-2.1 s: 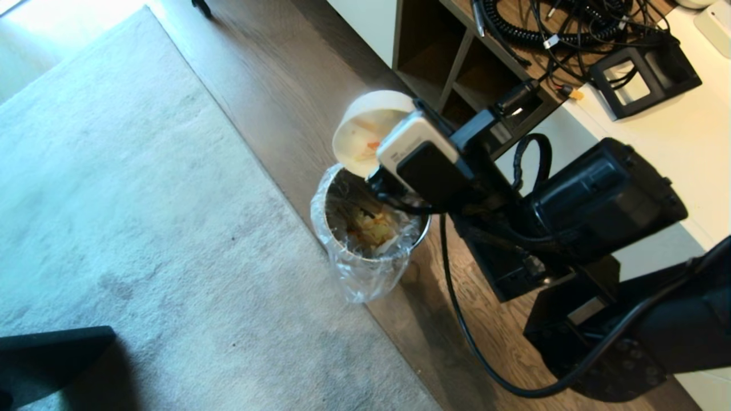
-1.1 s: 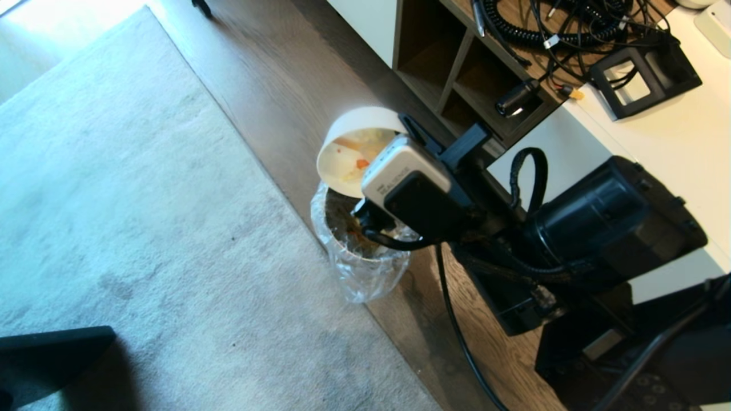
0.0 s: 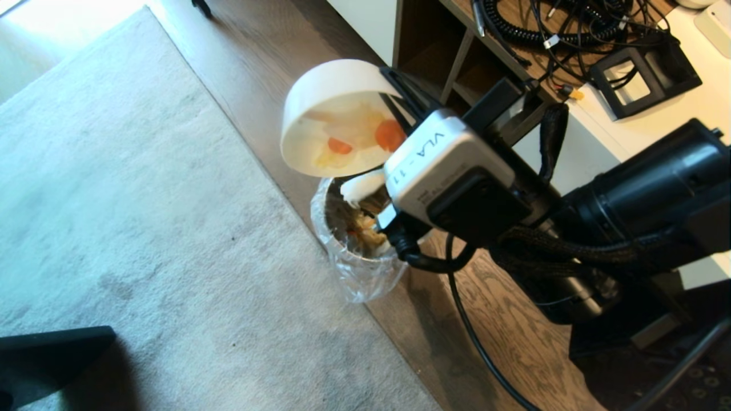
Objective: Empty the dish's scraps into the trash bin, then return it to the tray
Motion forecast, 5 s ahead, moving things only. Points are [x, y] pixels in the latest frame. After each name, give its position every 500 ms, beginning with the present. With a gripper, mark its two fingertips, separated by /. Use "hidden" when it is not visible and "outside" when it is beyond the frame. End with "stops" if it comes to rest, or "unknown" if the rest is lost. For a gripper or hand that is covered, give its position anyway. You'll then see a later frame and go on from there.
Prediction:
white bowl: [346, 119] [349, 101] [354, 53] [357, 36] [358, 14] [345, 0] hidden hidden hidden hidden hidden
vegetable food scraps: [355, 137] [358, 124] [348, 103] [342, 75] [335, 42] [335, 23] [372, 228] stops
robot's right gripper: [376, 76]/[378, 74] [377, 55]/[379, 51] outside outside outside outside outside outside stops

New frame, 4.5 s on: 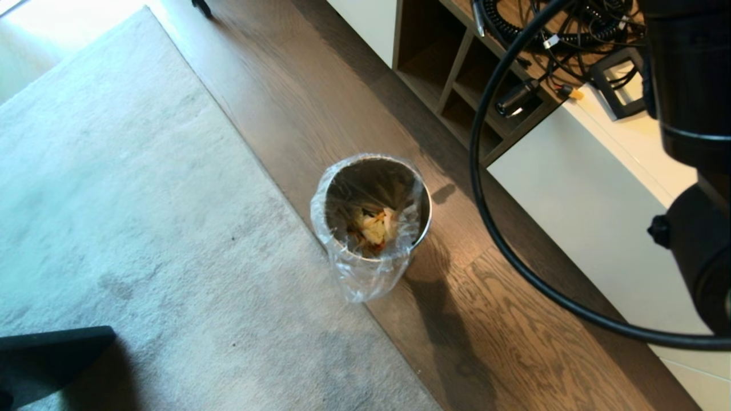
white bowl: hidden hidden hidden hidden hidden hidden hidden [475, 66] [481, 152] [520, 254] [576, 336]
robot's right gripper: outside outside outside outside outside outside outside [539, 4]/[543, 1] [520, 109]/[523, 107] [545, 205]/[548, 202] [601, 289]/[602, 286]

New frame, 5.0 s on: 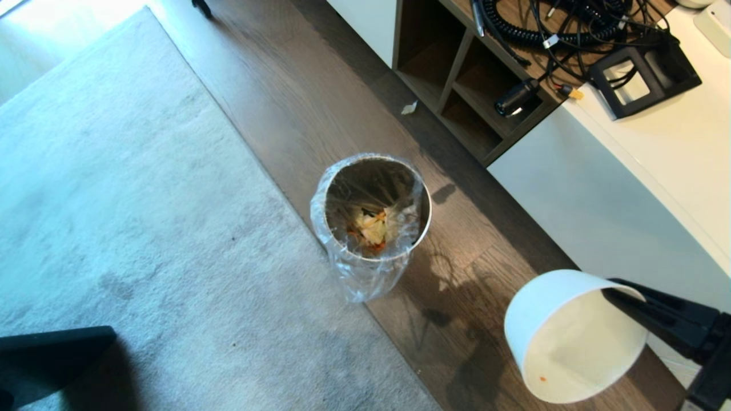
white bowl: [576, 336] [634, 389] [674, 404] [689, 407] [694, 408] stops
vegetable food scraps: [372, 228] [372, 228] [372, 228] [372, 228] [372, 228] [372, 228] [372, 228] [372, 228] [371, 237] [372, 249] [374, 262]
robot's right gripper: [601, 289]/[602, 286] [661, 361]/[663, 359] outside outside stops

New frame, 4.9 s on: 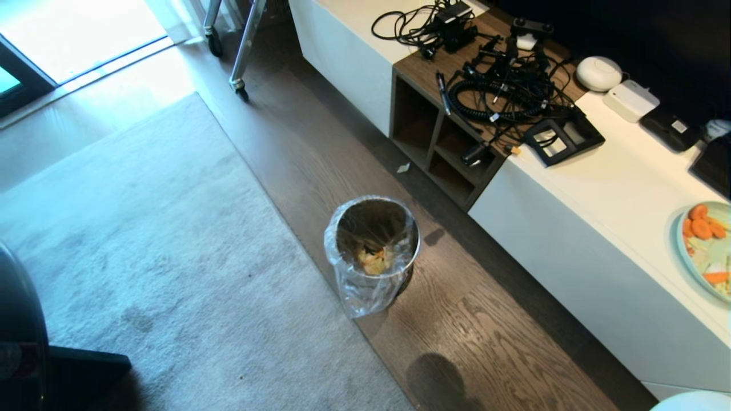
vegetable food scraps: [373, 260] [375, 275] [376, 288] [377, 303] hidden hidden hidden hidden hidden hidden hidden

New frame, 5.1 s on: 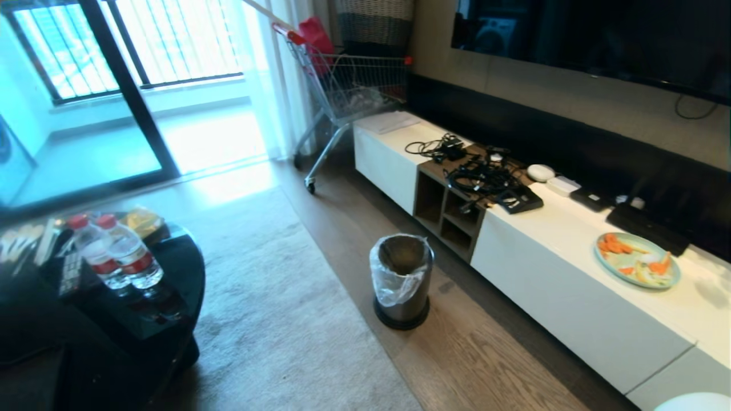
white bowl: [697, 408] [697, 408] [697, 408] [697, 408] [697, 408] [697, 408] [697, 408] [697, 408] [694, 392] [688, 363] [540, 310]
robot's right gripper: outside outside outside outside outside outside outside outside outside [728, 328]/[730, 326] [556, 269]/[557, 268]

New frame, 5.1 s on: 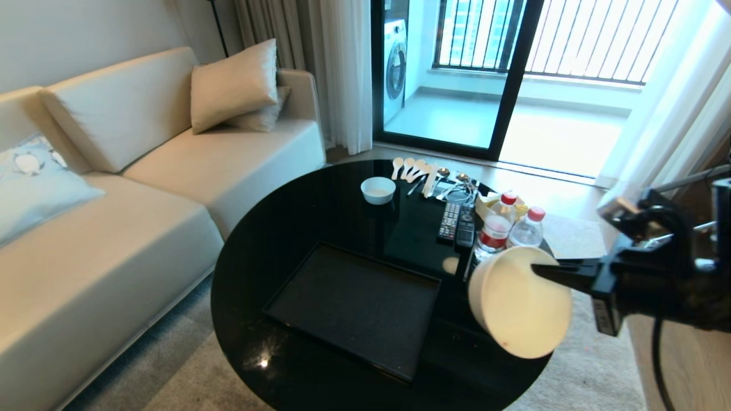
white bowl: [520, 303] [438, 303] [402, 314] [392, 314] [394, 305] [401, 301] stops
robot's right gripper: [533, 267]/[534, 266] [434, 290]/[435, 290] [424, 308]/[426, 307] [417, 310]/[418, 310] [416, 304]/[417, 304] [426, 298]/[427, 298] [427, 304]/[428, 304] [420, 301]/[434, 304] [409, 283]/[442, 289] [414, 257]/[456, 258] [448, 242]/[481, 240]

